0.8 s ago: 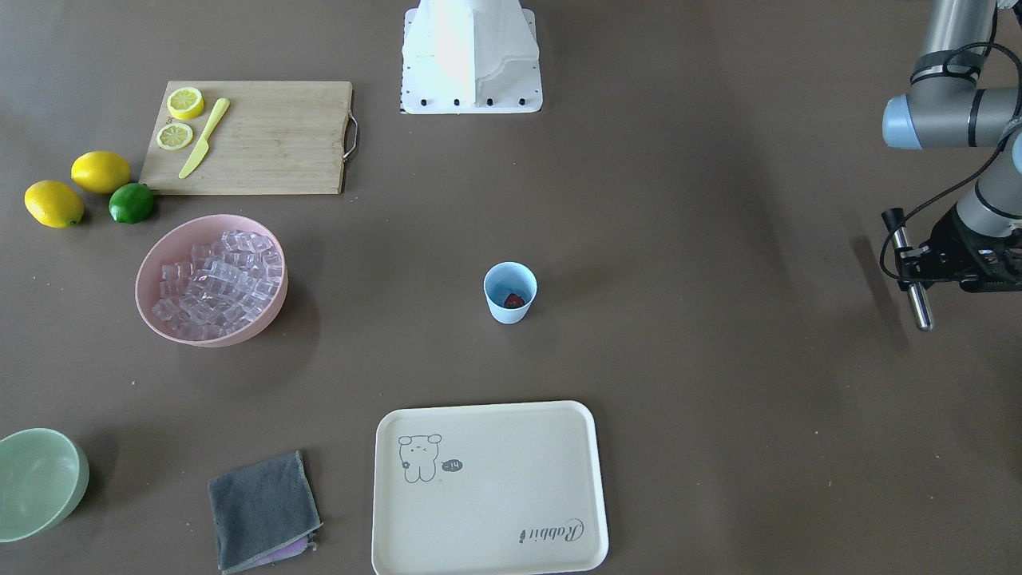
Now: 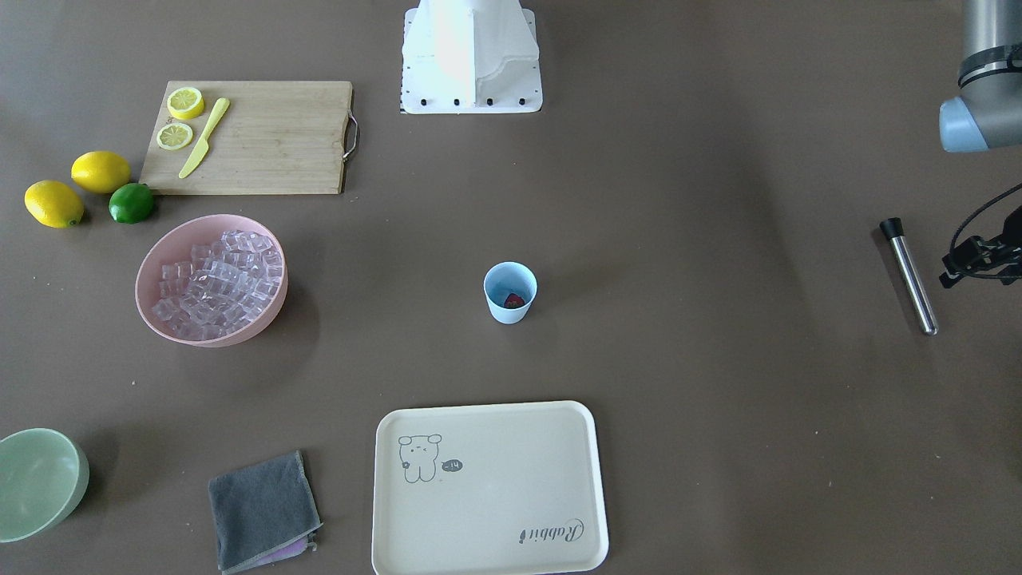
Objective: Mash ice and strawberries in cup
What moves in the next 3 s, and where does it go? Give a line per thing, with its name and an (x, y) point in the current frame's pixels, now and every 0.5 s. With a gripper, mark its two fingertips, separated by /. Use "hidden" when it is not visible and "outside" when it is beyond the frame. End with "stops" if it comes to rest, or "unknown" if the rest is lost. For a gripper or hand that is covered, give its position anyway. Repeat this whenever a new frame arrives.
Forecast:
robot's left gripper: (992, 284)/(943, 286) outside outside outside outside outside outside

